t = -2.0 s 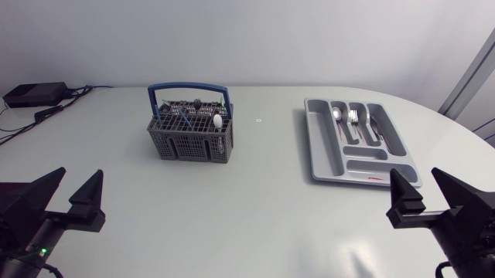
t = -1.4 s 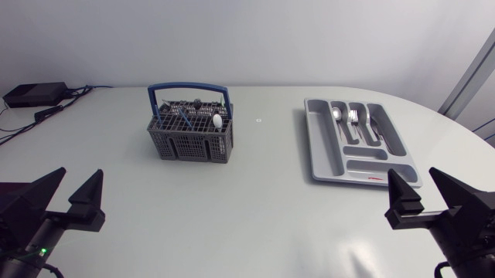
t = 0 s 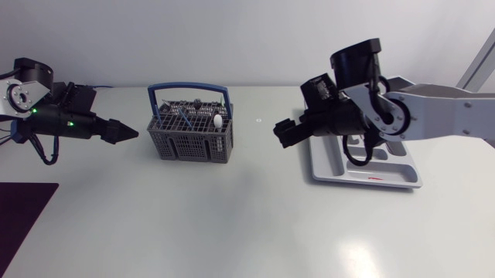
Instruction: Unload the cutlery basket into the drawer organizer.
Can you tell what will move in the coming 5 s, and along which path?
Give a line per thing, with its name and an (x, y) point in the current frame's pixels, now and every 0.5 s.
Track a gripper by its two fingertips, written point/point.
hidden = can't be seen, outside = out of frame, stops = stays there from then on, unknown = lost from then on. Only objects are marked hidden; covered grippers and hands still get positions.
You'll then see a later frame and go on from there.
grey cutlery basket with blue handle: (192, 128) (192, 128) (198, 128) (202, 127) (205, 127) (209, 127) (214, 134) (220, 154) (225, 174) (227, 178) (228, 178)
blue chopstick: (162, 127) (162, 127) (169, 127) (174, 127) (177, 127) (182, 128) (186, 137) (189, 159) (191, 181) (191, 185) (192, 186)
blue chopstick: (191, 128) (191, 128) (198, 128) (204, 128) (207, 128) (212, 127) (218, 136) (224, 158) (231, 180) (232, 185) (233, 184)
white plastic spoon: (219, 130) (219, 130) (226, 129) (231, 129) (234, 127) (238, 126) (245, 135) (254, 156) (263, 178) (265, 182) (267, 181)
robot's left gripper: (125, 134)/(142, 140) (147, 134)/(156, 139) (159, 135)/(166, 140) (166, 136)/(170, 140) (170, 137)/(173, 140) (172, 137)/(176, 141) (177, 146)/(181, 151) (176, 165)/(179, 172) (173, 170)/(175, 179) (163, 172)/(166, 182) (175, 185)/(178, 196)
robot's right gripper: (272, 133)/(300, 121) (244, 118)/(267, 105) (217, 106)/(235, 95) (230, 106)/(247, 95) (236, 95)/(260, 83) (237, 98)/(250, 92) (248, 109)/(253, 107) (259, 128)/(263, 125) (257, 159)/(276, 144) (298, 158)/(323, 142) (292, 180)/(298, 176)

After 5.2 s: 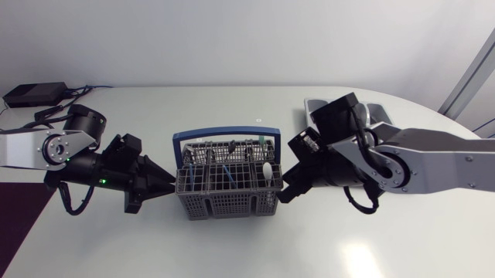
blue chopstick: (193, 187) (192, 183) (190, 179) (189, 178) (189, 178) (189, 178) (189, 178) (189, 177) stops
robot's left gripper: (177, 186)/(180, 198) (175, 178)/(178, 189) (156, 161)/(162, 180) (180, 161)/(184, 194) (188, 160)/(192, 185) (195, 162)/(196, 171) (188, 152)/(190, 159) (186, 154)/(189, 170) (187, 160)/(189, 170) (188, 165)/(189, 169) (185, 163)/(186, 166)
robot's right gripper: (282, 180)/(288, 176) (277, 174)/(282, 170) (286, 171)/(310, 154) (292, 184)/(319, 161) (284, 189)/(310, 162) (281, 193)/(307, 165) (279, 196)/(305, 168) (278, 202)/(303, 173) stops

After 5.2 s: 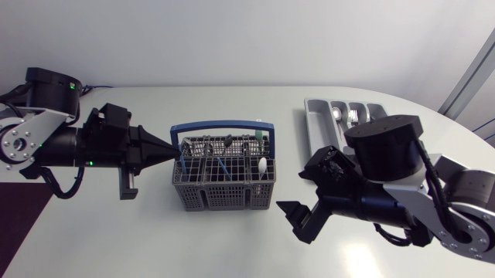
blue chopstick: (186, 174) (178, 152) (173, 130) (195, 136) (228, 142) (241, 138) (248, 142) (255, 145) (271, 144) (314, 132) (325, 131)
robot's left gripper: (181, 159)/(182, 162) (172, 141)/(172, 144) (153, 107)/(154, 110) (178, 120)/(178, 122) (219, 117)/(219, 119) (233, 115)/(233, 117) (234, 113)/(234, 115) (217, 75)/(224, 87) (188, 55)/(196, 67) (181, 122)/(192, 161) (186, 147)/(203, 181)
robot's right gripper: (276, 206)/(301, 176) (273, 210)/(298, 176) (263, 196)/(290, 156) (222, 200)/(246, 155) (241, 172)/(262, 139) (240, 172)/(258, 145) (246, 162)/(252, 153) (255, 160)/(256, 159) (277, 167)/(277, 166) (329, 138)/(330, 138) (327, 140)/(328, 140)

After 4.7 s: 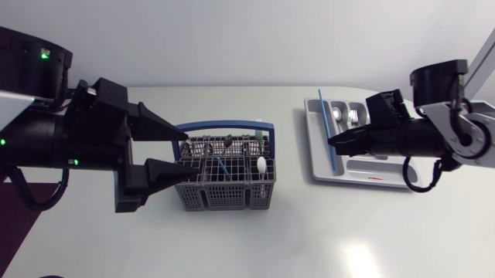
blue chopstick: (327, 130) (323, 132) (316, 140) (317, 145) (317, 145) (317, 145) (317, 145) (317, 145) (317, 145) hidden hidden
blue chopstick: (230, 177) (230, 177) (230, 177) (230, 177) (230, 177) (230, 177) (230, 177) (227, 170) (221, 153) (216, 130) (216, 133)
robot's left gripper: (188, 143)/(200, 184) (186, 153)/(206, 182) (181, 150)/(201, 175) (193, 154)/(202, 191) (212, 159)/(217, 189) (224, 162)/(226, 177) (225, 167)/(226, 172) (222, 163)/(222, 166) (212, 134)/(213, 138) (201, 107)/(202, 111) (199, 109)/(200, 113)
robot's right gripper: (329, 142)/(329, 142) (324, 141)/(325, 141) (317, 141)/(324, 141) (308, 135)/(332, 132) (301, 151)/(327, 140) (289, 158)/(317, 140) (282, 171)/(309, 150) (279, 173)/(307, 151) (262, 190)/(288, 157) (224, 175)/(250, 135) (212, 156)/(231, 126)

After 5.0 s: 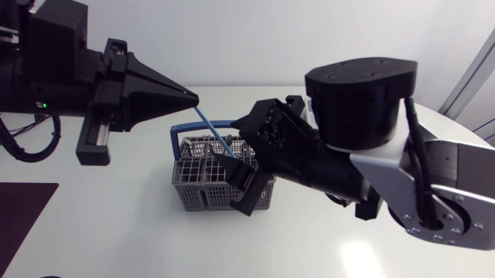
blue chopstick: (216, 133) (213, 131) (209, 129) (268, 117) (349, 110) (332, 131) (327, 136) (328, 144) stops
robot's left gripper: (199, 109)/(200, 113) (203, 114)/(204, 117) (199, 94)/(202, 109) (163, 46)/(177, 62) (220, 124)/(240, 147) (239, 161)/(263, 178) (243, 166)/(268, 181) (249, 158)/(272, 171) (250, 168)/(265, 176) (254, 167)/(262, 171) (259, 165)/(263, 168)
robot's right gripper: (212, 156)/(231, 126) (217, 145)/(220, 141) (220, 143)/(221, 142) (277, 131)/(278, 130) (346, 127)/(348, 126) (332, 135)/(333, 135) (322, 135)/(330, 136) (321, 135)/(344, 136) (324, 136)/(350, 136) stops

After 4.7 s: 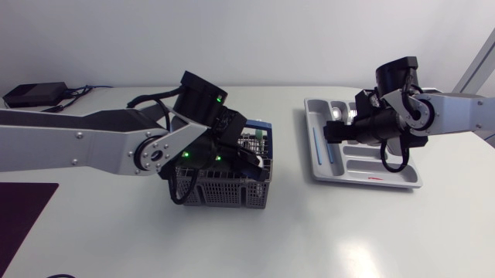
white plastic spoon: (258, 171) (258, 171) (258, 171) (258, 171) (258, 171) hidden hidden hidden hidden (252, 143) (260, 157)
robot's left gripper: (255, 167)/(260, 170) (259, 165)/(263, 167) (252, 168)/(266, 176) (249, 162)/(265, 171) (247, 162)/(263, 170) (256, 167)/(264, 172) (264, 164)/(266, 165) (267, 158)/(268, 158) (261, 143)/(262, 144) (253, 136)/(254, 136) (260, 130)/(261, 131)
robot's right gripper: (324, 138)/(351, 138) (326, 138)/(353, 139) (325, 138)/(352, 138) (325, 137)/(352, 137) (325, 137)/(352, 137) (326, 138)/(353, 138) (327, 138)/(355, 138) (328, 139)/(355, 138) (323, 133)/(350, 129) (294, 160)/(319, 136) (289, 202)/(303, 165)

